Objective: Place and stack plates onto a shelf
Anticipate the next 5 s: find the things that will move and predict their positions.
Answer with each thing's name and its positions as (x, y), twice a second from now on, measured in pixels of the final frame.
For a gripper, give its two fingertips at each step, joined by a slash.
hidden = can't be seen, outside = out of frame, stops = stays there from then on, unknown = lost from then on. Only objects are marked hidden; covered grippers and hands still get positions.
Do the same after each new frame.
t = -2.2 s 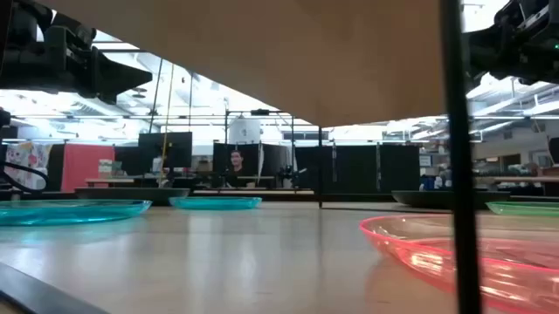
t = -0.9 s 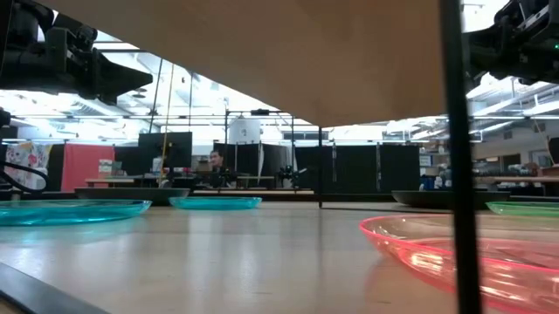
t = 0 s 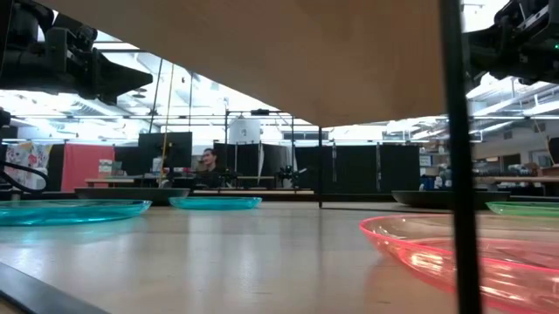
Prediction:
right gripper: (414, 72)/(418, 73) (412, 71)/(418, 73) (412, 57)/(422, 68) (412, 43)/(426, 63) (419, 29)/(435, 58) (448, 28)/(460, 73) (474, 54)/(481, 110) (511, 125)/(495, 136) (531, 140)/(506, 153) (529, 154)/(507, 163) (514, 162)/(503, 165)

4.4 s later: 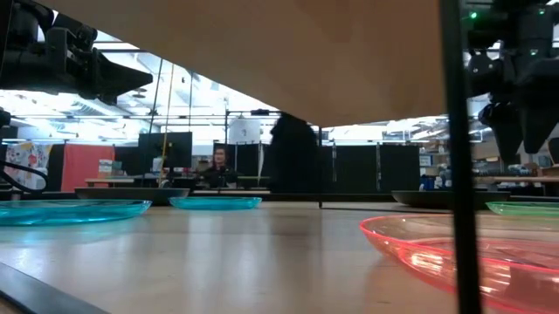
black plate: (451, 199) (451, 199) (451, 199) (451, 199) (451, 199) (451, 199) (451, 199) (451, 199) (452, 199) (446, 199) (437, 193)
right gripper: (532, 153)/(507, 163) (517, 160)/(504, 165) (501, 166)/(499, 165) (480, 164)/(493, 163) (460, 161)/(487, 161) (459, 180)/(496, 181) (465, 193)/(499, 195) (472, 197)/(494, 199) (479, 197)/(489, 199) (475, 197)/(484, 199) (464, 189)/(472, 191)

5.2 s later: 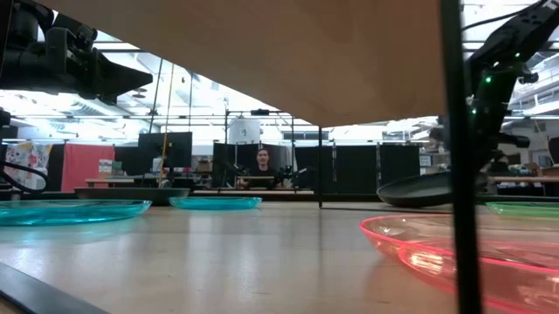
black plate: (432, 189) (418, 155) (407, 138) hidden hidden hidden hidden hidden hidden hidden (415, 56)
right gripper: (458, 183)/(466, 186) (446, 149)/(453, 153) (438, 134)/(444, 138) (420, 106)/(426, 110) (400, 71)/(406, 75) (391, 47)/(396, 52) (386, 41)/(391, 46) (387, 47)/(392, 51) (392, 49)/(398, 53) (399, 50)/(404, 54) (406, 50)/(412, 54)

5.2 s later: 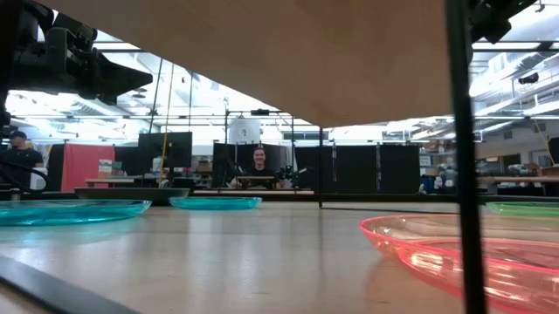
black plate: (415, 56) (431, 49) stops
right gripper: (407, 50)/(414, 54) (414, 42)/(430, 52) (412, 31)/(435, 48) (416, 21)/(441, 38) (422, 11)/(448, 28) (440, 12)/(463, 36) (481, 41)/(472, 58) (495, 86)/(474, 84) (489, 124)/(473, 121) (493, 149)/(474, 147) (499, 170)/(477, 168)

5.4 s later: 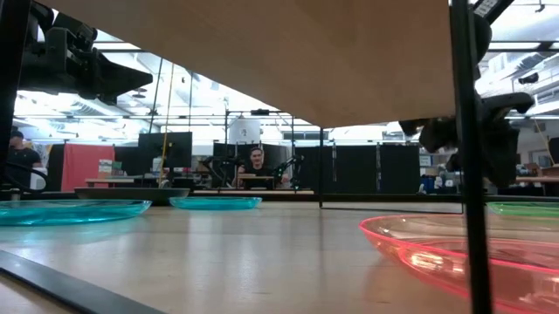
translucent green plate: (536, 209) (536, 209) (536, 209) (535, 209) (535, 208) (537, 208) (520, 200) (480, 185) hidden hidden hidden
right gripper: (504, 187)/(479, 186) (510, 196)/(485, 198) (515, 205)/(491, 209) (529, 209)/(507, 212) (529, 210)/(522, 211) (527, 207)/(522, 209) (495, 194)/(490, 196) (467, 169)/(462, 173) outside outside outside

